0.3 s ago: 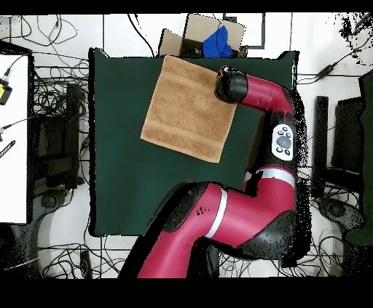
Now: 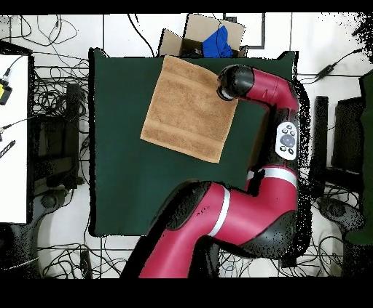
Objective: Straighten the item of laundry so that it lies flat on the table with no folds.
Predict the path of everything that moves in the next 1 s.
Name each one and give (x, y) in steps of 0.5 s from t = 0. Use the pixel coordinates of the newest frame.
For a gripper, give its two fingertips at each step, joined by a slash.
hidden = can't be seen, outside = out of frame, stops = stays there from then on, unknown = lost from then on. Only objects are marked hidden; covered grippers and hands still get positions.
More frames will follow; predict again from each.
gripper: (231, 78)/(231, 78) (231, 86)/(231, 86) (240, 72)/(240, 72)

